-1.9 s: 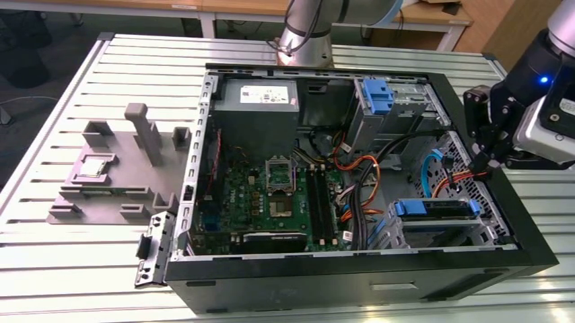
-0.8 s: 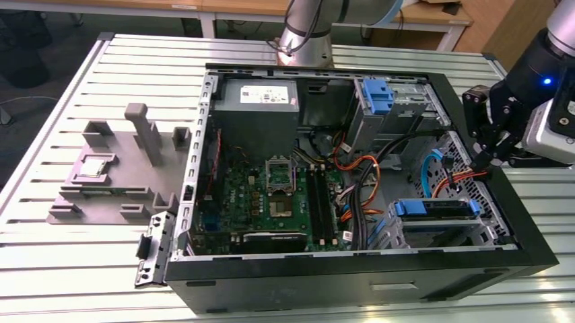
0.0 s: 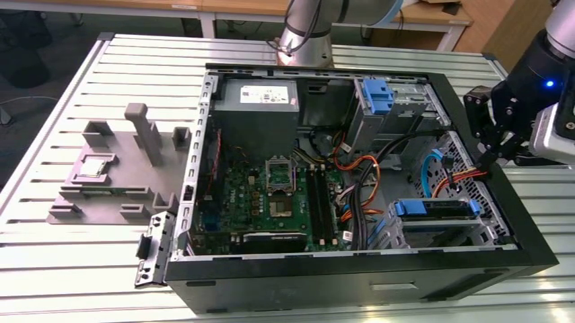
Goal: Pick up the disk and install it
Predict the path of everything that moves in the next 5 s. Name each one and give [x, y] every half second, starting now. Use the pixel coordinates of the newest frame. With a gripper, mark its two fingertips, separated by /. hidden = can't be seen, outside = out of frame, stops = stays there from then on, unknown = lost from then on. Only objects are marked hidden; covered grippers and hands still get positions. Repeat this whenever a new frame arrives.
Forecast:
gripper: [485, 166]/[485, 166] [486, 165]/[486, 165] [487, 164]/[486, 163] [487, 164]/[486, 164] [488, 166]/[488, 165] [488, 164]/[488, 164] [487, 163]/[487, 163] [490, 163]/[489, 163] [493, 162]/[493, 162] [493, 162]/[493, 161] [497, 165]/[496, 165]

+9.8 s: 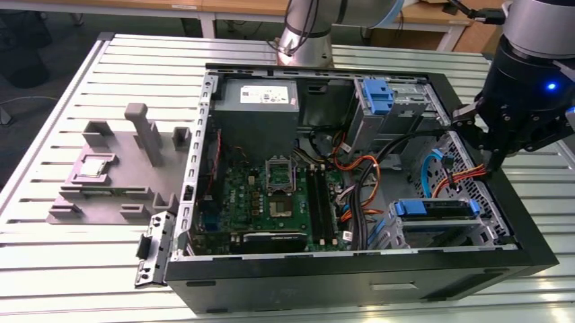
gripper: [493, 164]/[493, 164] [494, 164]/[490, 164] [500, 165]/[482, 165] [497, 166]/[480, 166] [494, 166]/[481, 166] [492, 165]/[487, 165] [495, 164]/[489, 165] [495, 166]/[490, 166] [496, 169]/[491, 169] [497, 172]/[491, 171] [497, 175]/[491, 174]

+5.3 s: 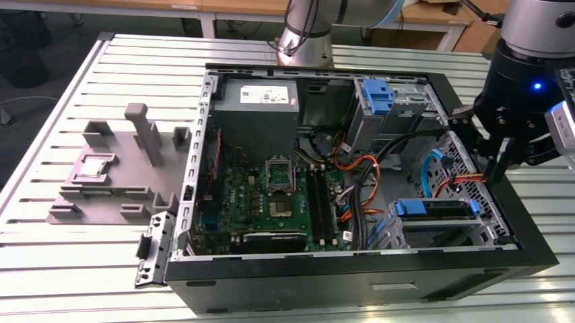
gripper: [497, 177]/[491, 175] [496, 176]/[491, 175] [496, 175]/[490, 174] [495, 176]/[490, 174] [495, 179]/[489, 177] [494, 180]/[488, 178] [491, 179]/[485, 177] [486, 176]/[481, 174] [483, 174]/[478, 171] stops

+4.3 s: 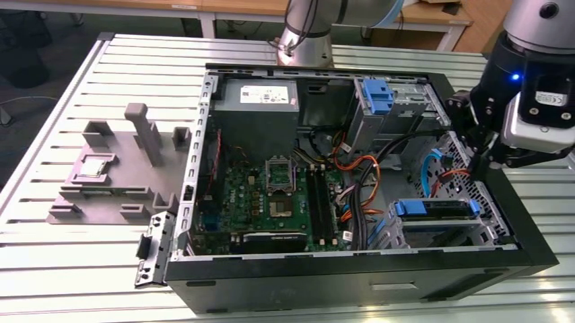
gripper: [481, 173]/[477, 170] [480, 173]/[476, 171] [479, 174]/[475, 171] [479, 175]/[475, 172] [481, 179]/[476, 176] [480, 181]/[476, 178] [479, 183]/[475, 180] [477, 185]/[473, 181] [475, 187]/[471, 183] stops

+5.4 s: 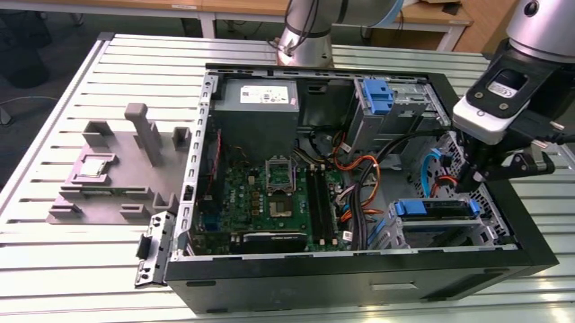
gripper: [470, 186]/[467, 183] [468, 187]/[466, 183] [467, 188]/[465, 184] [466, 187]/[464, 183] [466, 189]/[464, 185] [467, 190]/[465, 187] [466, 191]/[464, 187] [464, 193]/[462, 189] stops

